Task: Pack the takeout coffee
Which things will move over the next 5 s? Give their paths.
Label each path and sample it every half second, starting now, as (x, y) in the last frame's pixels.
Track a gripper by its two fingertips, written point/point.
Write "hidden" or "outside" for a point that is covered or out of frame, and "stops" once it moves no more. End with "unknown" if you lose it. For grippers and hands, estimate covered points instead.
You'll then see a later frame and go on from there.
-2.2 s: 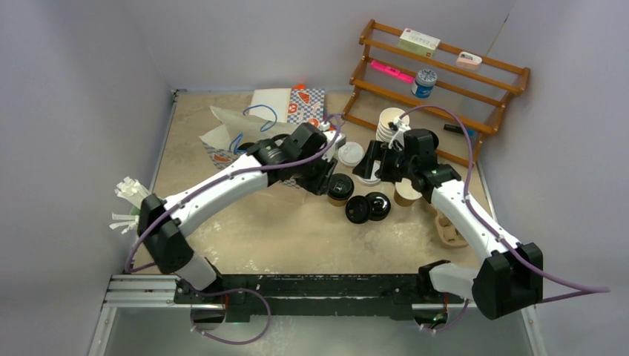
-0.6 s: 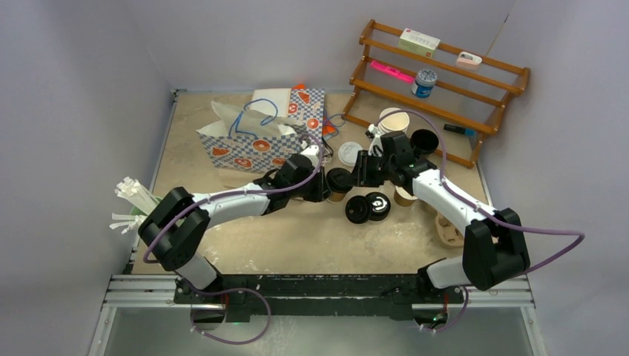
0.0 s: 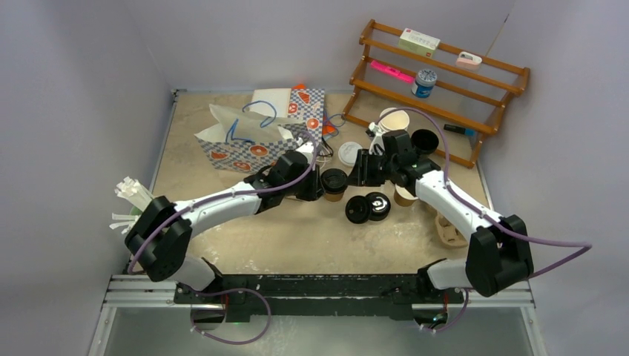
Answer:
checkered paper bag: (251, 143) (250, 148) (253, 148) (243, 143) (228, 136) stops
white cup with black lid: hidden (247, 154) (247, 154) hidden hidden (226, 144) stops
robot's left gripper: (322, 191)/(324, 192) (302, 192)/(310, 194) (274, 204)/(299, 211) (276, 189)/(304, 190) (250, 178)/(274, 177) (280, 183)/(293, 184) (315, 191)/(322, 191) (317, 187)/(321, 186) stops
robot's right gripper: (346, 182)/(353, 182) (346, 180)/(354, 180) (346, 178)/(353, 178) (346, 176)/(353, 176) (336, 175)/(358, 171) (330, 175)/(353, 173) (330, 175)/(355, 174) (325, 179)/(350, 177) stops

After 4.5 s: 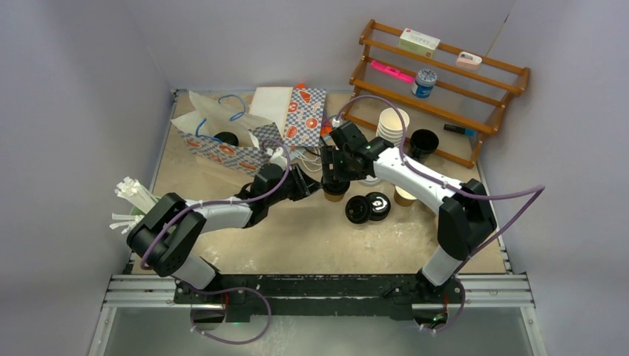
brown cup with black lid: (334, 185) (334, 185) (335, 184) (336, 184) (336, 184) (336, 186) (338, 196) (338, 203) stops
robot's left gripper: (317, 186)/(321, 184) (316, 184)/(320, 182) (318, 184)/(321, 182) (319, 182)/(322, 181) (319, 182)/(323, 181) (316, 182)/(322, 181) (310, 183)/(320, 182) (315, 195)/(321, 195) (318, 199)/(323, 199) (319, 196)/(323, 195) (316, 188)/(322, 187)
robot's right gripper: (325, 181)/(347, 179) (326, 180)/(347, 178) (327, 180)/(347, 179) (328, 180)/(347, 178) (327, 181)/(347, 179) (328, 180)/(347, 179) (332, 190)/(351, 187) (331, 198)/(349, 193) stops

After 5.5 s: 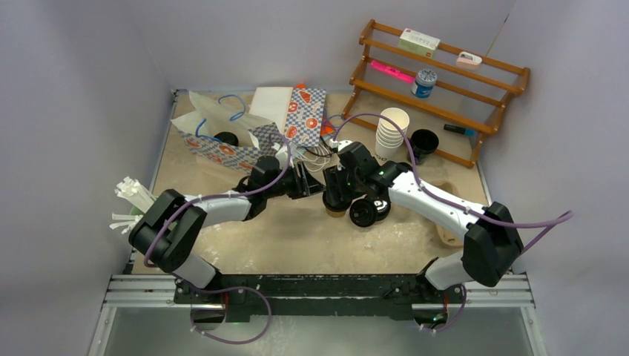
robot's left gripper: (319, 189)/(325, 188) (321, 190)/(325, 189) (323, 189)/(324, 189) (325, 189)/(327, 189) (322, 189)/(327, 189) (315, 204)/(322, 204) (319, 199)/(324, 198) (322, 199)/(325, 199) (324, 200)/(325, 199) (324, 200)/(326, 199) (307, 187)/(319, 188)

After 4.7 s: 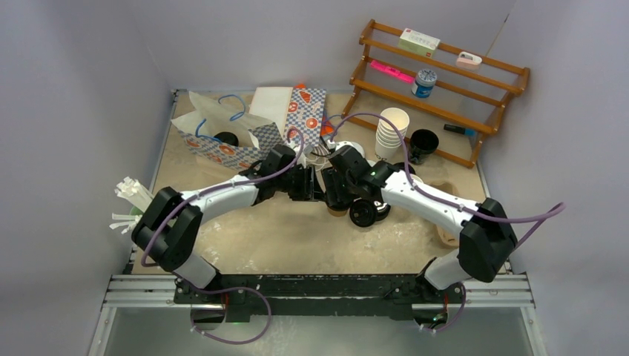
checkered paper bag: (229, 136) (235, 144) (239, 147) (240, 148) (240, 149) (260, 161) (272, 183) (271, 184) stops
brown cup with black lid: (337, 201) (338, 201) (338, 195) (336, 187) (334, 179) (334, 168) (341, 159) stops
white cup with black lid: (226, 144) hidden (226, 144) hidden hidden (264, 162) (265, 173) stops
robot's left gripper: (318, 198)/(325, 198) (292, 154)/(308, 155) (211, 115)/(243, 98) (210, 152)/(232, 128) (235, 147)/(239, 141) (245, 155)/(246, 154) (240, 169)/(268, 153) (203, 123)/(240, 123) (232, 124)/(262, 132) (221, 142)/(251, 153) (221, 131)/(249, 143)
robot's right gripper: (330, 200)/(349, 194) (330, 199)/(349, 193) (330, 191)/(350, 185) (330, 190)/(350, 184) (329, 184)/(349, 178) (326, 165)/(347, 159) (333, 155)/(354, 150) stops

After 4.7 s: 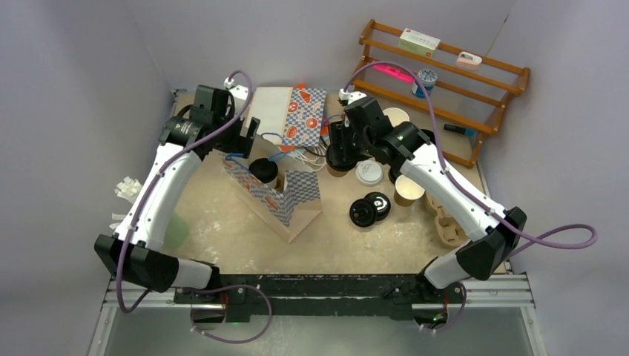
checkered paper bag: (272, 186) (264, 186) (257, 186) (257, 186) (256, 186) (256, 183) (256, 186) (256, 185) (255, 181) (260, 188) (270, 200)
brown cup with black lid: (339, 160) (339, 160) (339, 160) (339, 160) (339, 160) (338, 160) (337, 162) (335, 160) (326, 145) (299, 123) (271, 150)
white cup with black lid: (264, 173) (260, 172) (257, 170) (257, 170) (257, 170) (257, 170) (257, 170) (257, 172) (255, 172) (260, 179) (271, 192)
robot's left gripper: (219, 138)/(249, 149) (222, 126)/(249, 138) (222, 114)/(251, 130) (233, 123)/(255, 143) (229, 129)/(242, 140) (238, 126)/(240, 127) (230, 121)/(253, 138) (235, 129)/(251, 142) (238, 131)/(239, 132) (245, 144)/(247, 144) (256, 157)/(257, 156)
robot's right gripper: (333, 156)/(354, 151) (334, 156)/(355, 151) (333, 156)/(354, 151) (333, 155)/(354, 150) (333, 155)/(354, 150) (332, 155)/(353, 150) (331, 156)/(352, 151) (330, 156)/(351, 151) (324, 144)/(345, 139) (307, 106)/(326, 97) (262, 157)/(277, 141)

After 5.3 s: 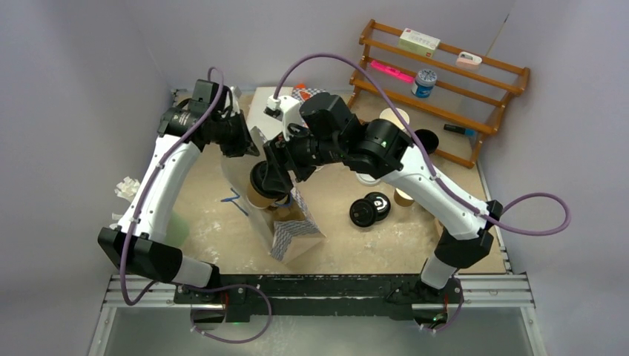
checkered paper bag: (273, 199) (299, 190) (306, 184) (298, 167) (294, 162) (297, 161) (300, 158) (303, 159) (305, 159) (308, 156) (310, 154)
brown cup with black lid: (266, 184) (316, 165) (321, 182) (325, 187) hidden hidden hidden hidden hidden hidden hidden
white cup with black lid: (275, 192) (288, 190) (290, 183) (291, 167) (288, 164) (290, 162) (293, 158) (296, 154) (300, 150) stops
robot's left gripper: (258, 152)/(259, 152) (258, 164)/(259, 163) (263, 155)/(264, 154) (273, 127)/(274, 127) (276, 118)/(277, 118) (283, 118)/(285, 119) (285, 121)/(286, 121) (287, 117)/(288, 117) (290, 112)/(291, 112) (291, 115)/(292, 115) (291, 118)/(292, 119)
robot's right gripper: (266, 182)/(282, 166) (307, 163)/(329, 151) (316, 183)/(335, 168) (304, 193)/(320, 176) (311, 191)/(328, 173) (311, 191)/(327, 174) (311, 188)/(327, 172) (313, 190)/(330, 175) (315, 185)/(332, 171) (317, 176)/(334, 163) (319, 177)/(336, 164)

